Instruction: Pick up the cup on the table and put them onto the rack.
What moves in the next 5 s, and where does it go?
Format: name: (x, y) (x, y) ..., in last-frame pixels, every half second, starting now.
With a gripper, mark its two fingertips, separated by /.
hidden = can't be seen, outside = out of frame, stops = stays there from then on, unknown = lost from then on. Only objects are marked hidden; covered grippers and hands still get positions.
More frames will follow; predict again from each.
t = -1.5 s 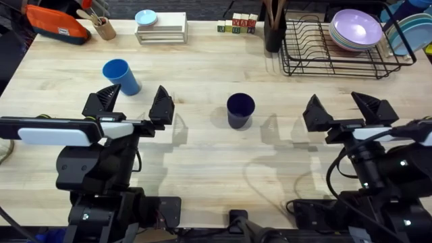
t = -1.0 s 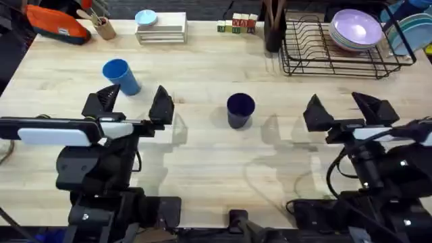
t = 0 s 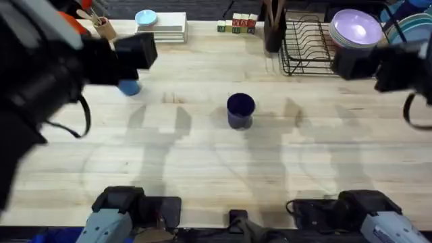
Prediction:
dark purple cup: (240, 111) (240, 111) (240, 111) (240, 111) (240, 111) (240, 111) (241, 110) (253, 98) (290, 50) (319, 15) (310, 31)
left gripper: (103, 42)/(149, 38) (106, 43)/(152, 40) (110, 44)/(155, 43) (114, 45)/(158, 45) (117, 47)/(160, 47) stops
right gripper: (336, 54)/(379, 49) (321, 58)/(363, 52) (306, 62)/(347, 55) (290, 68)/(328, 60) (266, 87)/(301, 75) (249, 99)/(277, 87) (243, 109)/(260, 99) (258, 96)/(263, 93) (298, 47)/(303, 45) (329, 11)/(334, 9) (320, 27)/(325, 26)

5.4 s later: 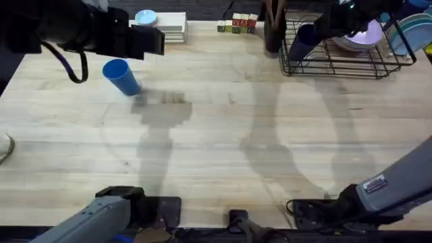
left gripper: (117, 48)/(160, 48) (117, 48)/(160, 48) (117, 48)/(160, 48) (117, 48)/(160, 48) (117, 48)/(160, 48) (112, 47)/(155, 47) (102, 46)/(144, 46) (101, 51)/(140, 51) (112, 59)/(148, 59) (115, 68)/(150, 70) (122, 74)/(145, 76)
right gripper: (313, 40)/(317, 38) (310, 46)/(315, 45) (306, 47)/(321, 43) (313, 34)/(340, 32) (328, 26)/(358, 26) outside outside outside outside outside outside

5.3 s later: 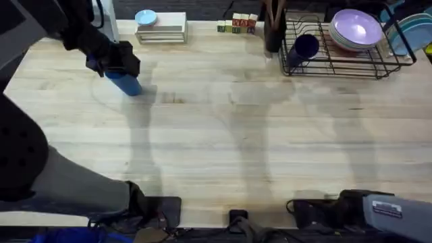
blue cup: (122, 78) (124, 61) (200, 8) (259, 5) (298, 10) (318, 20) (312, 31) (305, 35) (301, 35) (298, 40) (299, 45)
left gripper: (130, 74)/(134, 75) (131, 56)/(136, 57) (203, 2)/(209, 4) outside outside (328, 21)/(332, 23) (320, 34)/(325, 36) (313, 39)/(317, 41) (308, 38)/(312, 40) (302, 37)/(313, 40) (300, 37)/(317, 41)

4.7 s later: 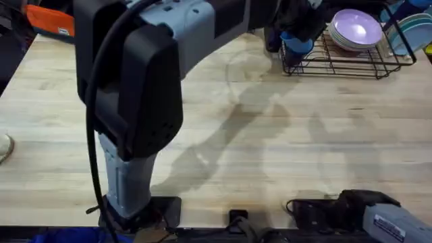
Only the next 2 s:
left gripper: (299, 36)/(314, 40) (300, 37)/(319, 43) (301, 38)/(324, 45) outside outside

